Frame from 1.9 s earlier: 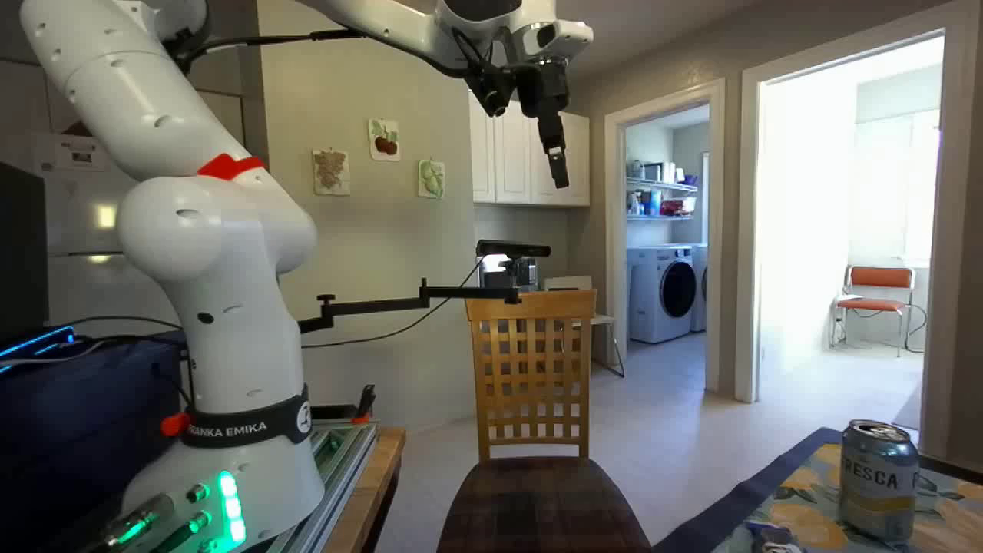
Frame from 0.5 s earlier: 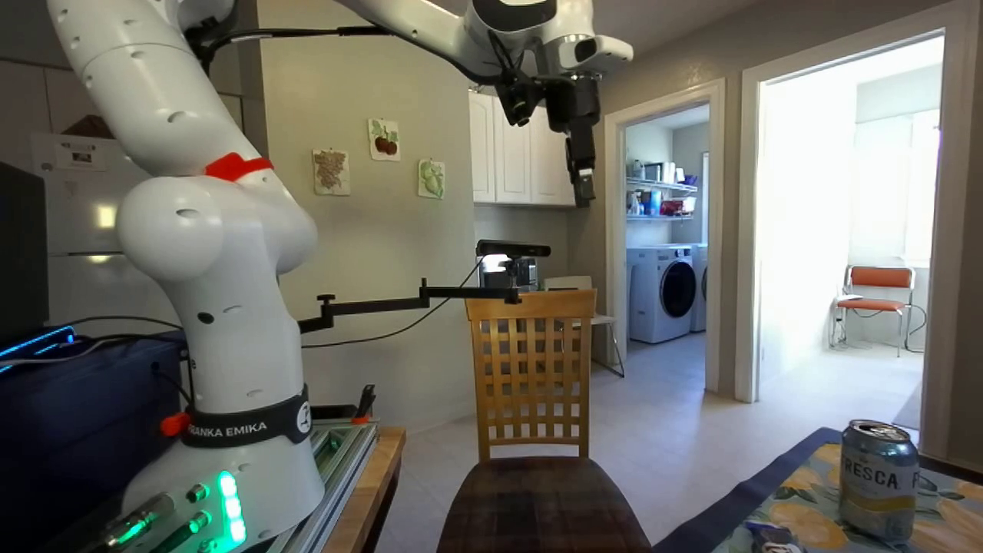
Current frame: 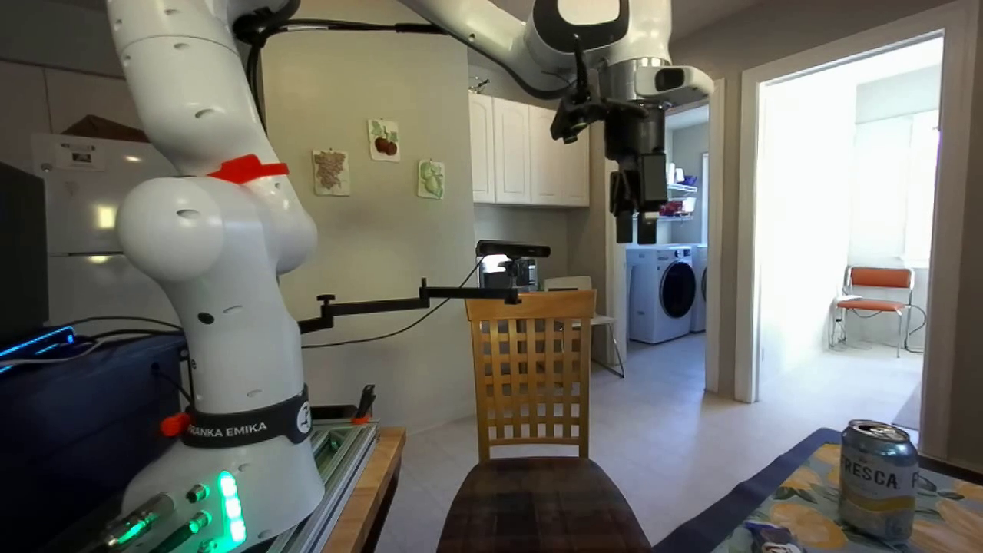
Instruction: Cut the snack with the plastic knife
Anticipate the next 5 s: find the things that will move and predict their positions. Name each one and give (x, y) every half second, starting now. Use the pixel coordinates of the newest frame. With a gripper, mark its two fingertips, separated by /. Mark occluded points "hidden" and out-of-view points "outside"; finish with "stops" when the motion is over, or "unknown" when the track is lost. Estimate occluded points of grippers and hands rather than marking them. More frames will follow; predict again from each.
gripper: (650, 244)/(628, 243) (704, 299)/(669, 288) (768, 344)/(720, 324) (765, 338)/(718, 320) (772, 367)/(717, 344) (821, 436)/(747, 391) outside/(826, 514) outside/(829, 525) outside/(778, 547) outside outside

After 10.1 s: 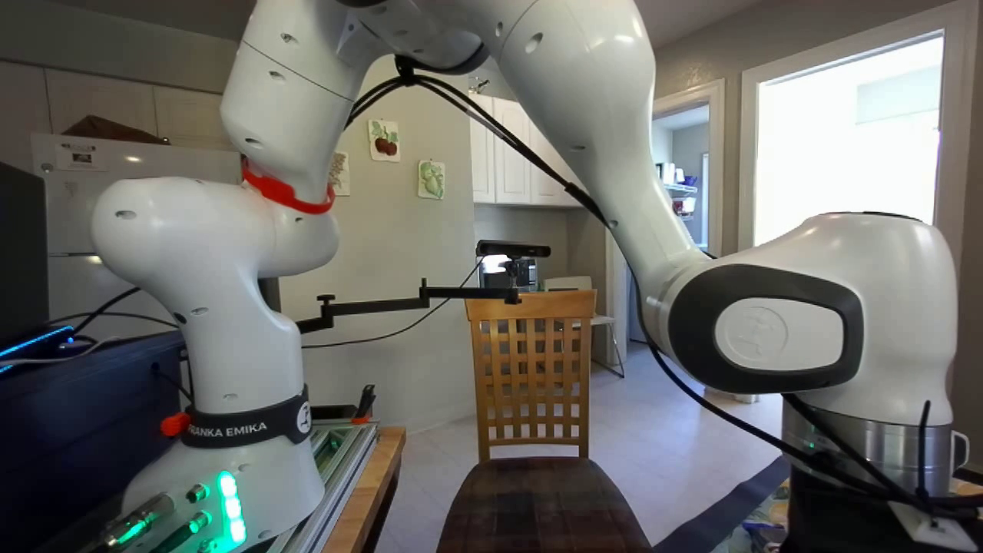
white plastic knife: hidden hidden hidden (665, 498) (669, 496) (672, 497) (689, 506) (700, 513) (710, 519) (726, 537) (740, 547)
gripper: outside outside outside/(696, 551) (658, 513)/(655, 511) (653, 511)/(651, 508) (655, 511)/(653, 508) (669, 517)/(667, 515) (664, 529)/(662, 527) (682, 526)/(681, 524) (700, 542)/(698, 540) outside/(711, 551)

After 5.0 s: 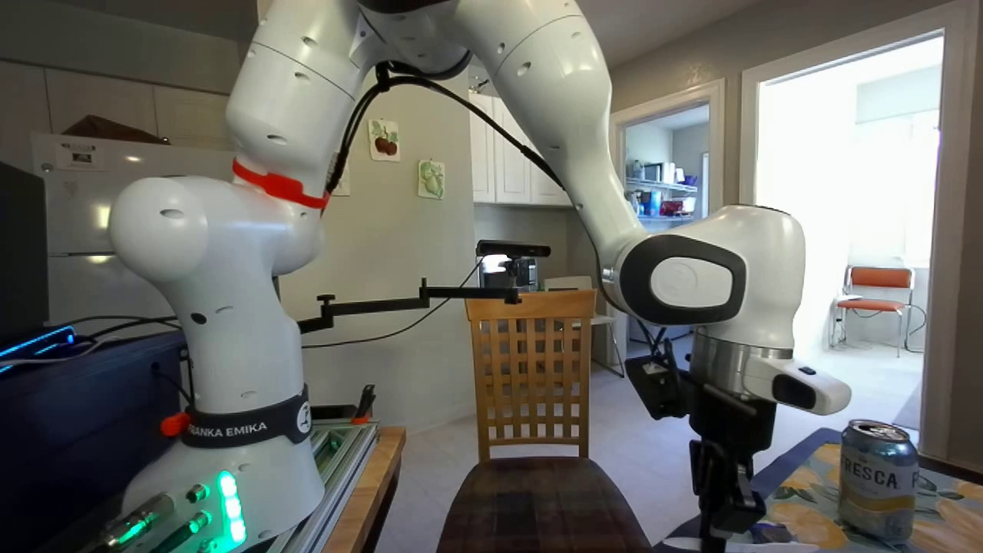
white plastic knife: (740, 547) (745, 547) (750, 547) (761, 545) (771, 549) (760, 551) (734, 551) (718, 549) (740, 549) hidden hidden
gripper: outside/(711, 551) outside/(717, 551) outside/(717, 551) (735, 551)/(733, 550) outside outside outside outside/(680, 551) (716, 551)/(714, 549) outside outside

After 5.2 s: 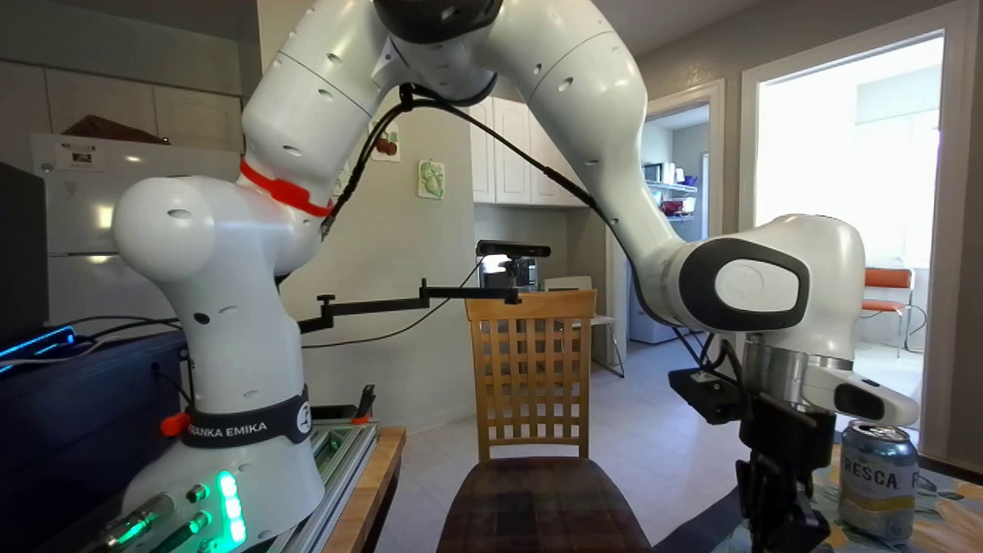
white plastic knife: hidden hidden hidden hidden (746, 527) (752, 539) (764, 550) (777, 550) (770, 551) (761, 551) (749, 551)
gripper: outside outside outside outside (717, 523)/(715, 521) (715, 539)/(714, 536) outside outside outside outside outside

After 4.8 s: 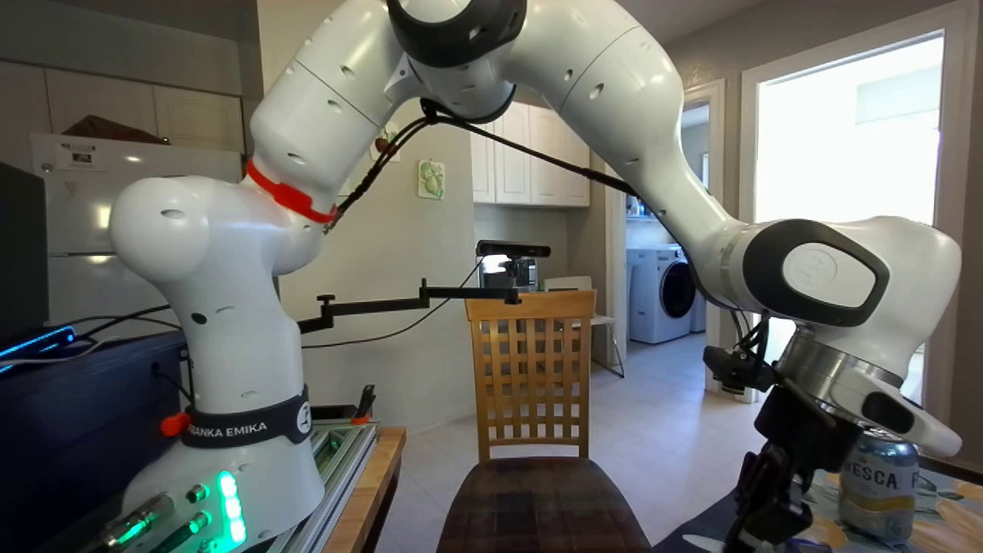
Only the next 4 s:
white plastic knife: (757, 551) (736, 551) hidden hidden hidden hidden hidden hidden hidden
gripper: outside (707, 551)/(706, 550) (689, 550)/(689, 548) outside outside outside outside outside (815, 515)/(789, 462)

